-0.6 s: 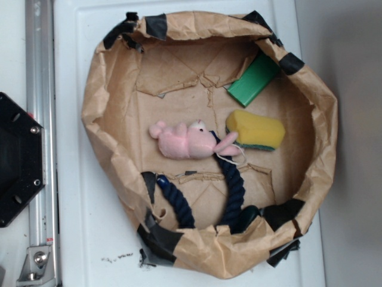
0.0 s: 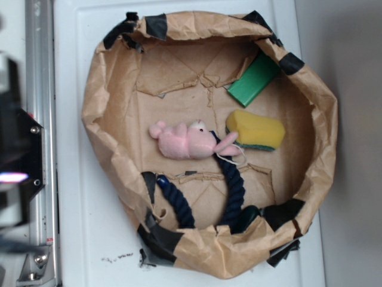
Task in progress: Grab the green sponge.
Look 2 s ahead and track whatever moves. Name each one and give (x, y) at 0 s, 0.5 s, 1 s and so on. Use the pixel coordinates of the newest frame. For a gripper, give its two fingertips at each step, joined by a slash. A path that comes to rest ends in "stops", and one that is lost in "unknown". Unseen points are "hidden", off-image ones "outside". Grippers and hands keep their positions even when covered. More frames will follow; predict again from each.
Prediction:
black robot gripper: outside (167, 42)/(206, 39) (216, 51)/(254, 57) (234, 66)/(271, 68) (252, 81)/(288, 79)

